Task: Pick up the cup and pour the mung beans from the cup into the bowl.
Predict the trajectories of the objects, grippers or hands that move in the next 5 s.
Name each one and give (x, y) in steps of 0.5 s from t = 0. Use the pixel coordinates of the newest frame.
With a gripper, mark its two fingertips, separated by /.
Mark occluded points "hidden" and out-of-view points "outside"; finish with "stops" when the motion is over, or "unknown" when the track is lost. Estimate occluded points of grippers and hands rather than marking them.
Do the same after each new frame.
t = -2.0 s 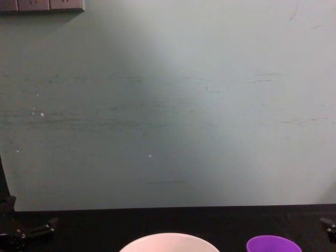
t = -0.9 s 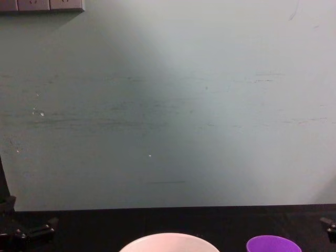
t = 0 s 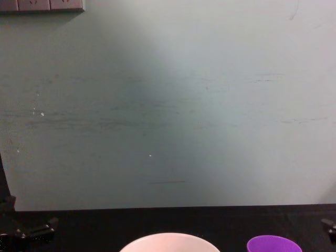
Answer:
purple plastic cup: (274, 248) (274, 248) (274, 248) (274, 248) (274, 248) (273, 245) (271, 233) (265, 204) stops
robot's right gripper: (325, 225)/outside outside outside outside outside outside (244, 236)/(271, 221) (238, 202)/(265, 188) stops

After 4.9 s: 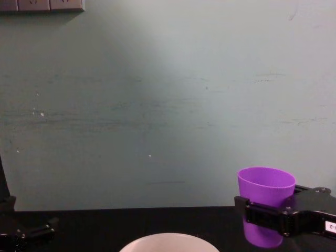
purple plastic cup: (266, 206) (266, 206) (266, 206) (266, 206) (266, 206) (266, 206) (266, 206) (262, 206) (246, 208) (229, 210) (214, 212)
robot's right gripper: (238, 204)/(265, 190) (238, 204)/(265, 190) (238, 204)/(265, 190) (238, 204)/(265, 190) (238, 204)/(265, 190) (238, 204)/(265, 190) (238, 204)/(265, 190) (238, 204)/(264, 190) (223, 217)/(247, 190) (214, 229)/(231, 191) (206, 234)/(216, 192)

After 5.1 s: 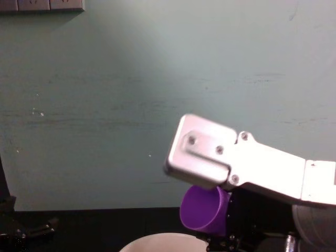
purple plastic cup: (211, 213) (200, 216) (191, 219) (185, 221) (182, 221) (180, 221) (179, 220) stops
mung beans: hidden hidden hidden hidden hidden hidden hidden (177, 231) (175, 235) (174, 238) (173, 242)
robot's right gripper: (204, 234)/(213, 191) (198, 236)/(200, 192) (193, 242)/(189, 198) (191, 243)/(182, 200) (191, 245)/(180, 202) (188, 243)/(176, 201) (186, 242)/(174, 200) (186, 241)/(173, 199) (188, 241)/(173, 200) stops

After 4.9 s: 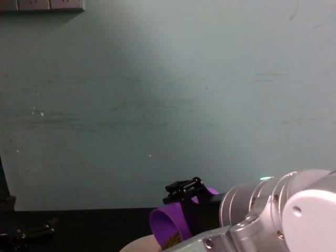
purple plastic cup: (178, 218) (179, 219) (177, 218) (183, 206) (207, 182) (234, 175) (254, 187) (261, 209) (265, 225) (265, 236) (264, 243)
robot's right gripper: (189, 240)/(171, 200) (191, 239)/(169, 201) (188, 237)/(162, 202) (191, 225)/(173, 184) (204, 200)/(212, 157) (216, 183)/(240, 151) (230, 188)/(258, 170) (234, 208)/(262, 196) (238, 229)/(265, 216) (239, 246)/(265, 233) (235, 250)/(267, 234)

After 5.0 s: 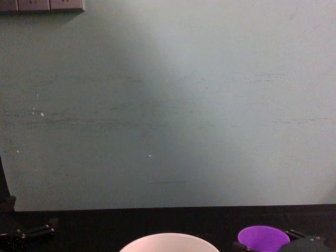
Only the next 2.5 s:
robot's right gripper: (235, 250)/(267, 234) (236, 240)/(272, 223) (276, 189)/(314, 176) (322, 229)/outside (324, 237)/outside (324, 238)/outside

